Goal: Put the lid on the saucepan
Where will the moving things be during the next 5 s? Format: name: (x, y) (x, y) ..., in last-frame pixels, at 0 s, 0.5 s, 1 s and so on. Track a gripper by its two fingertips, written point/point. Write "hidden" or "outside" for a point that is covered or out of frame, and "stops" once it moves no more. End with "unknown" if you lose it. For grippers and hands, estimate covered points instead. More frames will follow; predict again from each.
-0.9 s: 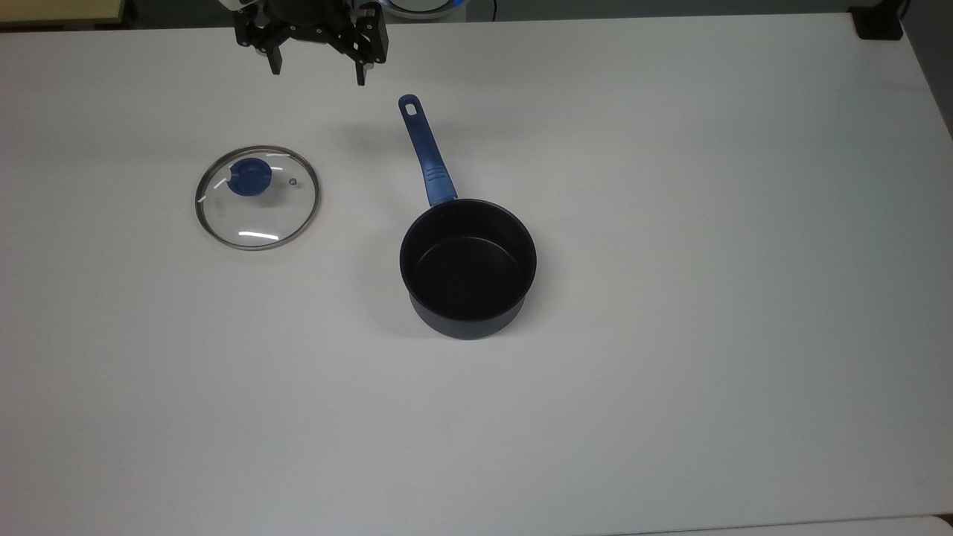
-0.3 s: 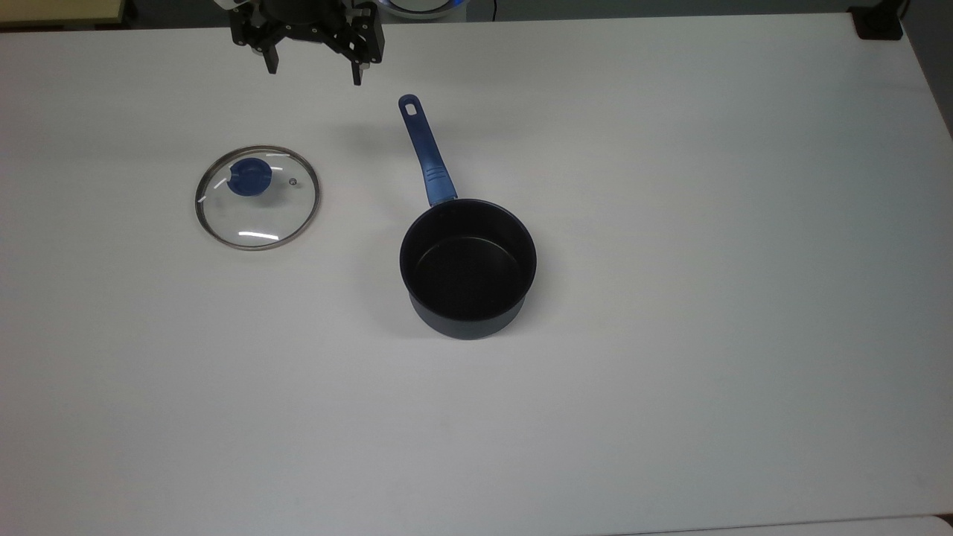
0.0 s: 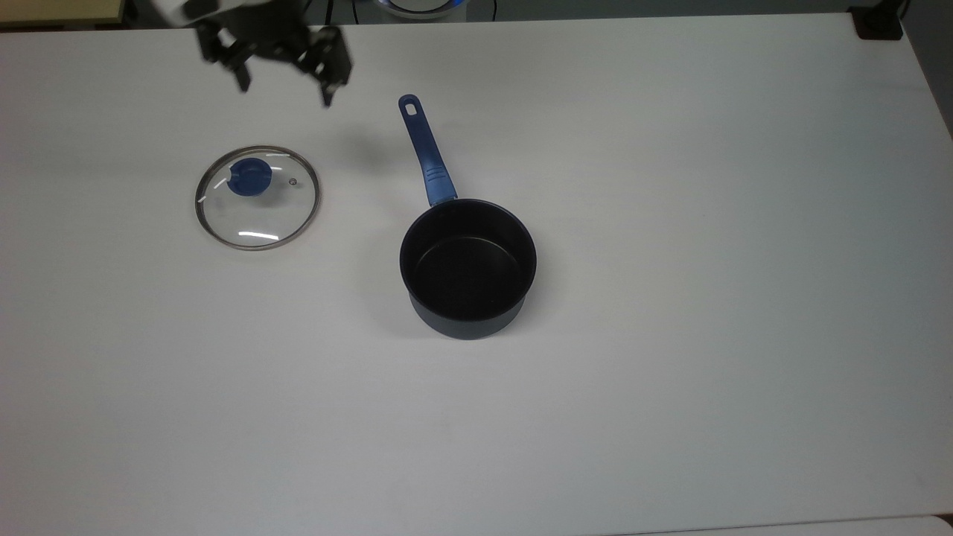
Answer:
glass lid with blue knob: (258, 197) (258, 197) (258, 197) (259, 198) (239, 191) (300, 194) (421, 240) (465, 253) stops
black robot gripper: (244, 91)/(328, 106) (224, 173)/(296, 191) (213, 180)/(279, 192) (227, 184)/(274, 192) (208, 176)/(255, 185) (268, 174)/(321, 183) (392, 219)/(452, 221) (441, 231)/(498, 230) (445, 235)/(501, 233) (439, 241)/(511, 238) (414, 199)/(502, 198)

